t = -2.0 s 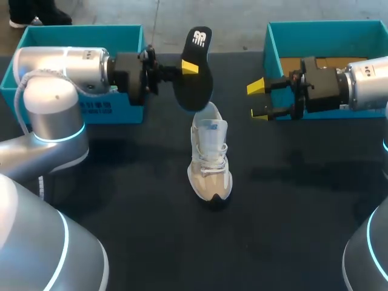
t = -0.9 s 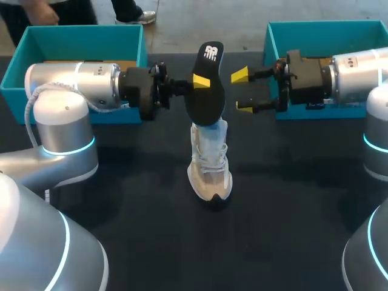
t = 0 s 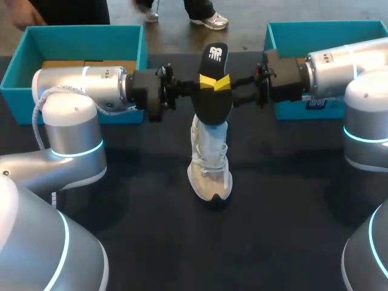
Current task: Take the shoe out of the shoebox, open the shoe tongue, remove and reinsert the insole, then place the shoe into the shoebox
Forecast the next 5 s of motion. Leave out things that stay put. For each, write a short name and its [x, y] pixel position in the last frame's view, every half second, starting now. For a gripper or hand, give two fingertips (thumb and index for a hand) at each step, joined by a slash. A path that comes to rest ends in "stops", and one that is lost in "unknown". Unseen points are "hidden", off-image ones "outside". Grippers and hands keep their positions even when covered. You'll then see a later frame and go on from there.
black insole with white logo: [213, 85] [212, 83] [213, 86] [213, 85] [215, 79] [215, 72] [210, 63] [207, 60] [207, 60] [209, 52] [214, 47]
human hand on the left: [46, 25]/[36, 32] [47, 17]/[41, 25] [42, 21]/[35, 29] [59, 24]/[52, 32] outside outside outside outside outside outside outside
robot's left gripper: [216, 84]/[216, 86] [215, 82]/[215, 83] [215, 83]/[215, 85] [215, 80]/[214, 90] [197, 71]/[196, 95] [180, 73]/[176, 93] [179, 75]/[174, 94] [179, 74]/[174, 94] [179, 74]/[175, 94] [178, 74]/[173, 93] [180, 73]/[170, 96]
robot's right gripper: [214, 89]/[216, 100] [212, 92]/[214, 102] [212, 96]/[213, 98] [213, 95]/[213, 96] [218, 93]/[218, 94] [215, 85]/[215, 85] [210, 79]/[210, 79] [210, 79]/[210, 79] [209, 79]/[210, 79] [212, 72]/[212, 72] [217, 64]/[217, 64]

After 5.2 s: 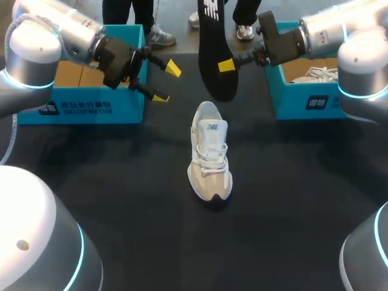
black insole with white logo: [216, 45] [216, 45] [209, 50] [207, 59] [205, 67] [203, 74] [204, 79] [204, 81] [204, 84] [204, 89] [205, 95]
robot's left gripper: [179, 75]/[168, 97] [179, 80]/[167, 103] [177, 81]/[164, 104] [180, 84]/[168, 108] [185, 83]/[174, 107] [185, 85]/[174, 109] [184, 86]/[173, 110] [186, 85]/[174, 109] stops
robot's right gripper: [219, 68]/[219, 67] [219, 67]/[219, 67] [212, 72]/[212, 72] [208, 86]/[208, 85] [208, 90]/[208, 90] [205, 93]/[205, 93] [204, 98]/[204, 98] [206, 100]/[206, 99] [207, 100]/[207, 100] [206, 107]/[206, 107] [207, 113]/[207, 113]

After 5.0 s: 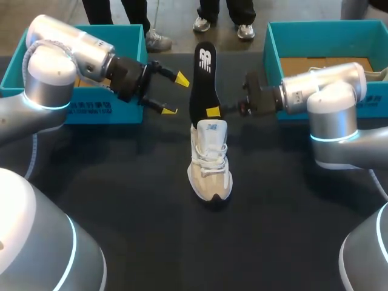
black insole with white logo: [205, 95] [205, 101] [204, 103] [204, 105] [205, 105] [206, 105] [205, 104] [204, 106] [204, 111] stops
human hand on the left: outside outside outside outside [214, 49]/[210, 54] [218, 55]/[215, 61] [220, 55]/[216, 61] [221, 56]/[216, 62] [221, 58]/[216, 63] stops
robot's right gripper: [207, 113]/[207, 113] [207, 119]/[208, 119] [207, 124]/[207, 123] [206, 123]/[206, 123] [206, 122]/[207, 121] [207, 118]/[207, 116] [206, 114]/[207, 113] [202, 115]/[203, 115] [204, 123]/[204, 123] [204, 126]/[204, 125] [202, 118]/[203, 117]

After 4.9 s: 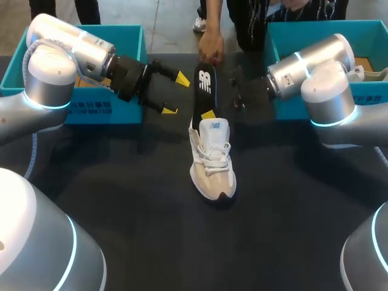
black insole with white logo: [206, 112] [205, 117] [204, 122] [206, 122] [206, 122] [206, 127] [206, 131] [206, 134] [206, 135] [207, 140] [208, 145]
human hand on the right: [283, 5]/[293, 10] [283, 5]/[292, 9] [282, 4]/[291, 8] [282, 4]/[291, 8] [281, 4]/[290, 8] [281, 3]/[289, 7] [281, 3]/[288, 7] [280, 2]/[288, 7] [280, 2]/[287, 6] [279, 1]/[286, 5] [278, 1]/[285, 4]
robot's right gripper: [203, 119]/[203, 118] [202, 119]/[202, 118] [201, 128]/[201, 128] [201, 124]/[202, 124] [205, 119]/[205, 118] [203, 121]/[203, 121] [205, 130]/[205, 130] [204, 128]/[204, 127] [204, 120]/[204, 119] [204, 124]/[204, 124] [204, 130]/[204, 130]

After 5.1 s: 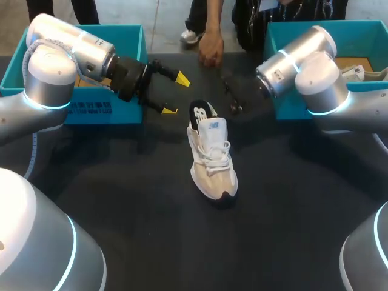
black insole with white logo: [208, 145] [209, 145] [210, 148] [211, 152] [211, 152] [210, 151] [211, 155] stops
robot's right gripper: [203, 130]/[204, 130] [202, 123]/[202, 122] [203, 122]/[203, 122] [204, 129]/[204, 129] [202, 123]/[203, 123] [201, 117]/[201, 117] [201, 125]/[201, 125] [200, 121]/[201, 121] [200, 117]/[201, 116] [200, 107]/[201, 105] [202, 99]/[203, 99]

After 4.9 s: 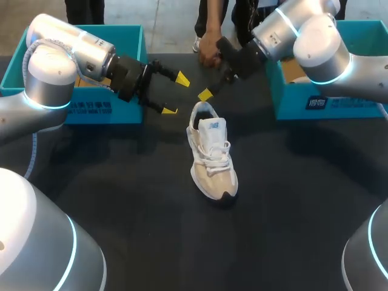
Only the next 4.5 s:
robot's left gripper: [188, 85]/[177, 109] [188, 85]/[177, 109] [188, 78]/[176, 102] [167, 66]/[151, 89] [151, 60]/[134, 82] [139, 56]/[121, 77] [128, 53]/[110, 74] [123, 46]/[105, 67] stops
robot's right gripper: [201, 99]/[202, 98] [208, 103]/[208, 103] [208, 102]/[208, 102] [201, 108]/[201, 108] [204, 113]/[204, 113] [203, 112]/[203, 112] [205, 118]/[205, 118] [208, 125]/[208, 125] [208, 134]/[208, 134] [208, 140]/[208, 140]

